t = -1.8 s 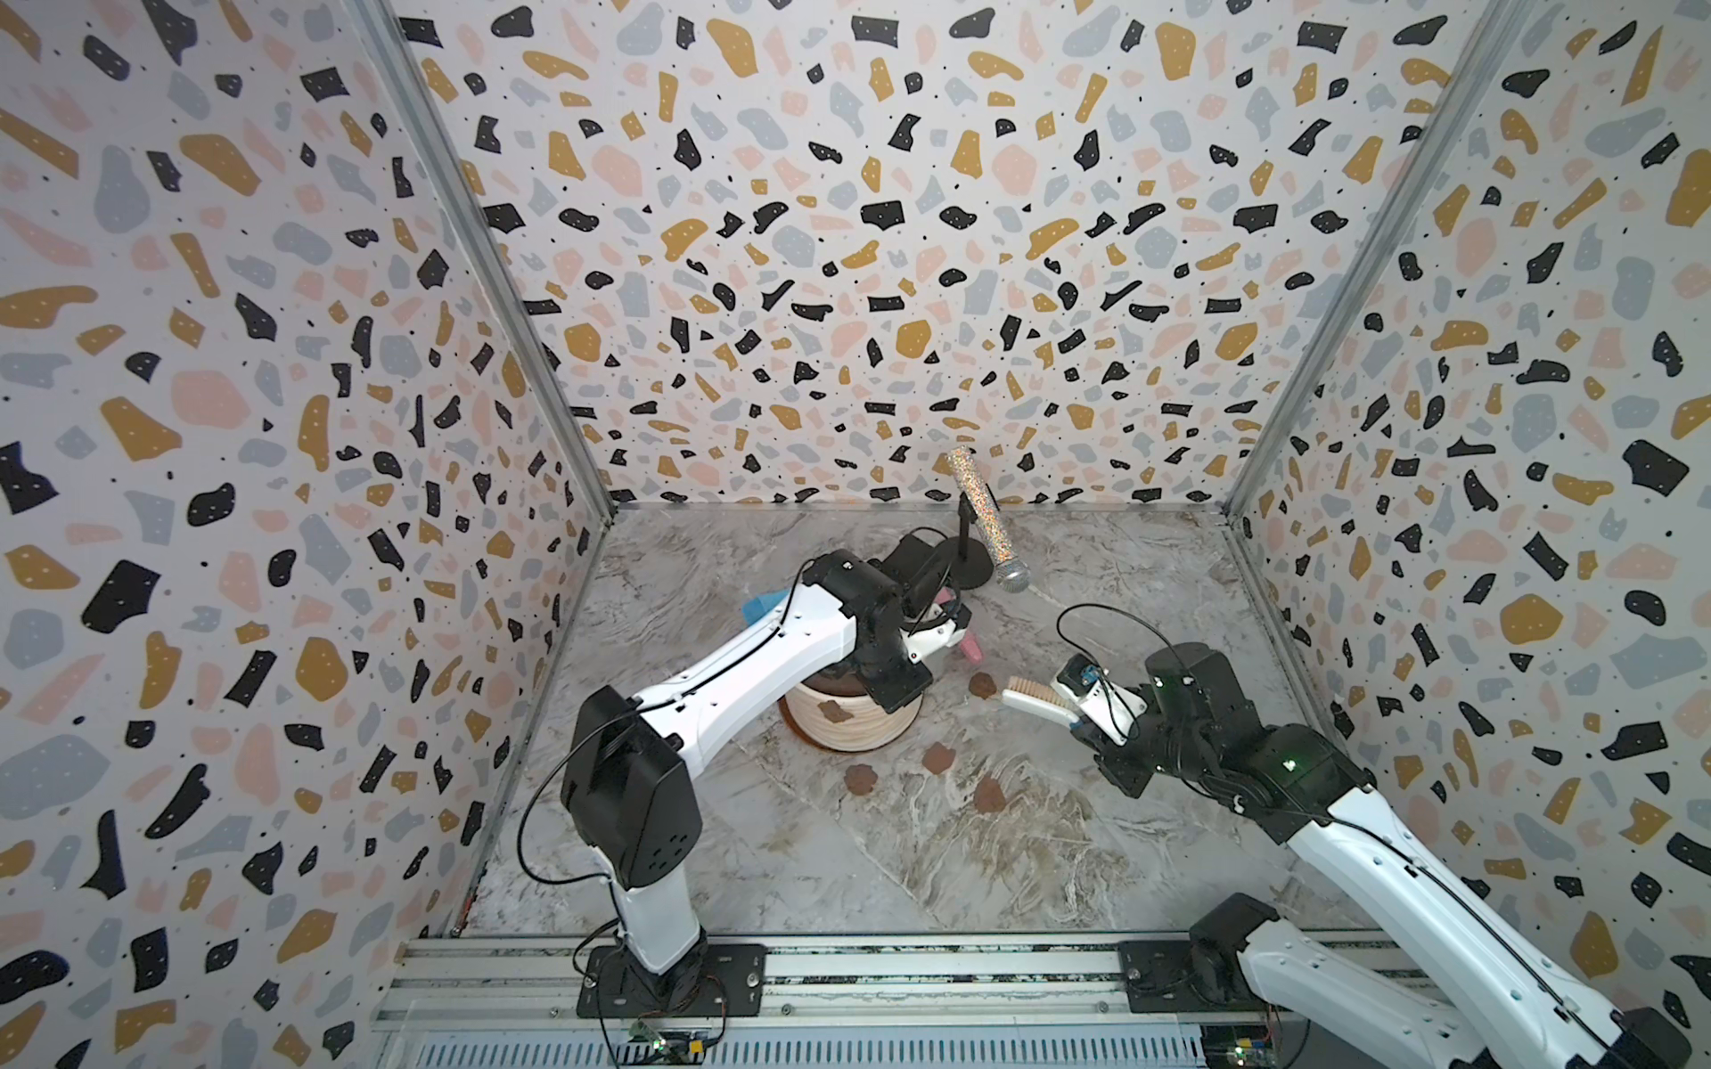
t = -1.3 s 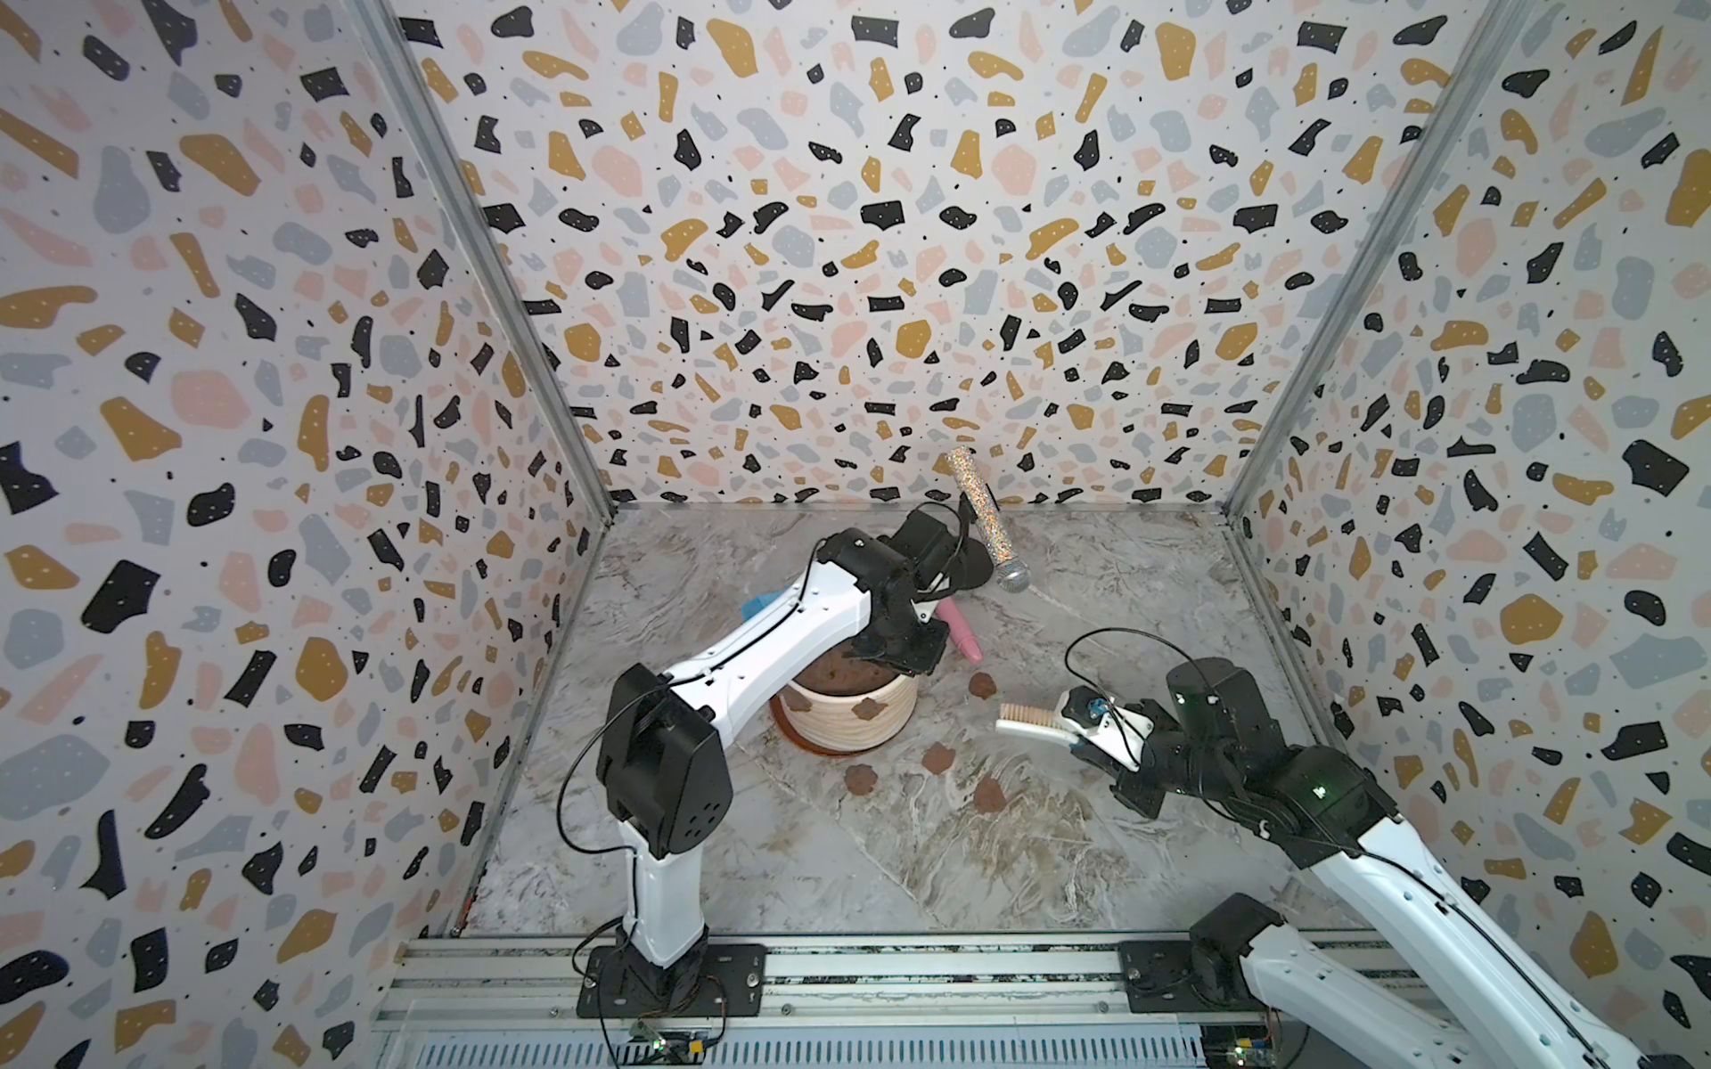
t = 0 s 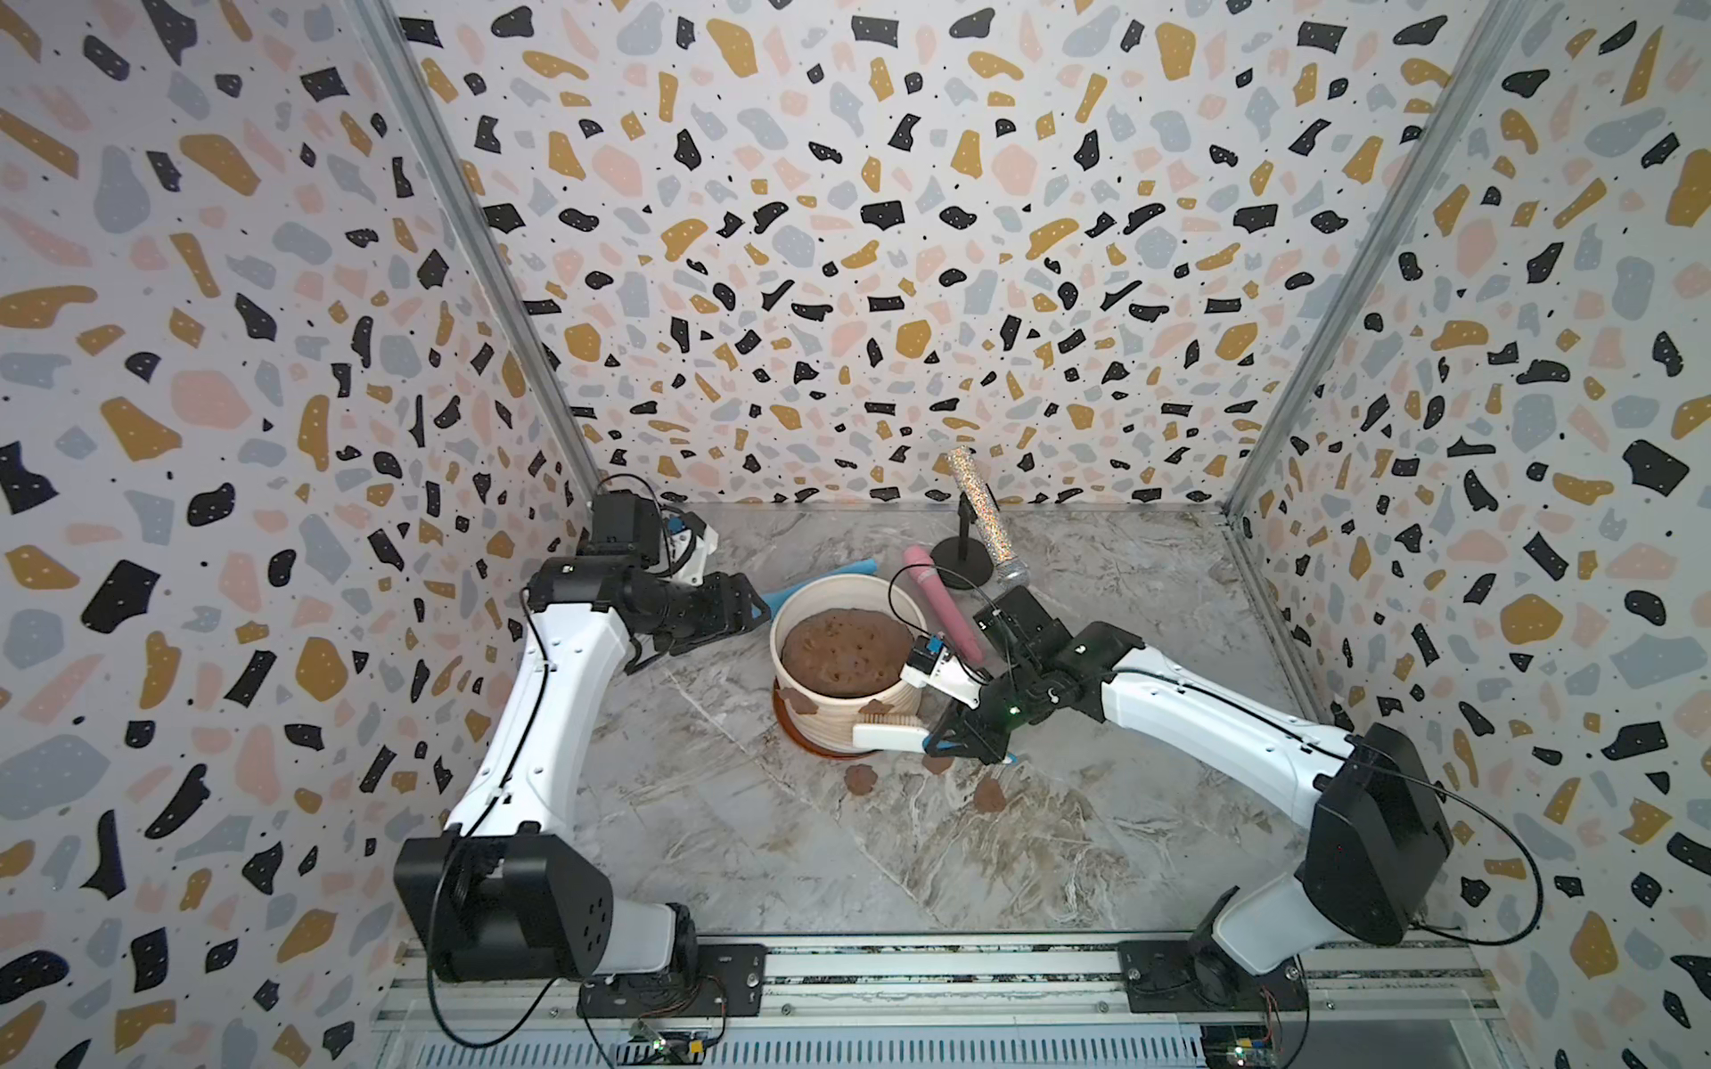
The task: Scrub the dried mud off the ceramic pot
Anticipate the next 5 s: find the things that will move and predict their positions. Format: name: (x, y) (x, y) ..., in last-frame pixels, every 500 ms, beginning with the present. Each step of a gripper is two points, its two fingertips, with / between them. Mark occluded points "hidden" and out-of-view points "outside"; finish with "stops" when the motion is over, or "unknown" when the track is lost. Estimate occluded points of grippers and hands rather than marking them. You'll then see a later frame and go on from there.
scrub brush with blue handle: (925, 743) (943, 734) (928, 725) (945, 733) (990, 735) (1039, 715) (1088, 687) (1100, 676) (1075, 681) (997, 706) (918, 731)
left gripper: (767, 620)/(762, 604) (757, 626)/(752, 609) (751, 633)/(746, 615) (749, 636)/(743, 617) (769, 636)/(762, 621) (797, 663)/(792, 648) (820, 707)/(820, 689) (851, 721)/(849, 703) (871, 712)/(864, 696) (828, 693)/(824, 674) (785, 674)/(785, 652)
right gripper: (928, 754)/(933, 735) (941, 743)/(948, 726) (928, 735)/(934, 717) (943, 743)/(950, 725) (992, 749)/(1002, 731) (1042, 731)/(1055, 715) (1084, 703)/(1101, 691) (1096, 693)/(1114, 681) (1073, 699)/(1091, 686) (996, 721)/(1010, 707) (920, 743)/(930, 728)

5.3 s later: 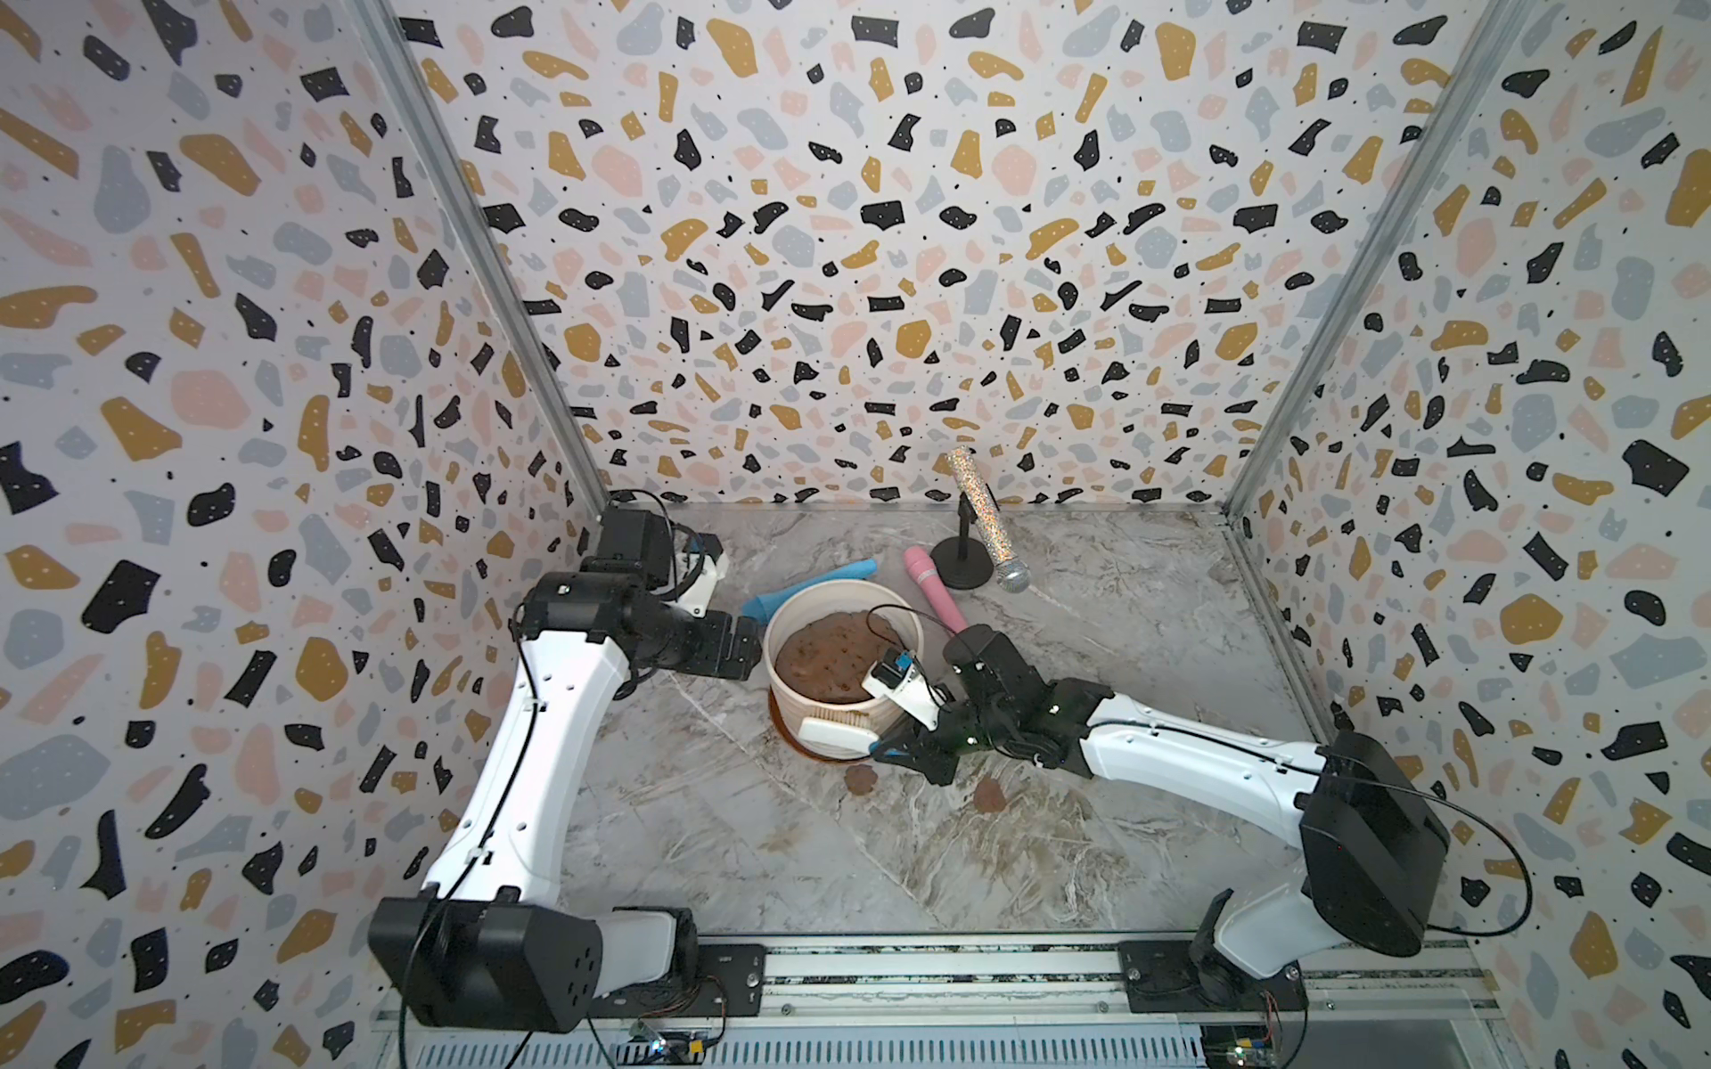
scrub brush with blue handle: (872, 746) (946, 762) (1024, 751) (1084, 748) (1076, 772) (1072, 786) stops
left gripper: (759, 663)/(762, 639) (759, 665)/(765, 641) (730, 677)/(735, 649) (705, 687)/(710, 655) (701, 691)/(706, 659) (713, 699)/(718, 667) (734, 708)/(737, 677) (753, 703)/(752, 675) (767, 701)/(766, 674) (767, 714)/(767, 688) (767, 716)/(767, 690)
right gripper: (874, 756)/(882, 740) (946, 775)/(957, 756) (1019, 769)/(1036, 756) (1075, 768)/(1097, 760) (1063, 780)/(1086, 772) (1085, 739)/(1098, 717) (1133, 686)/(1134, 655) (1131, 703)/(1134, 673) (1111, 718)/(1114, 688) stops

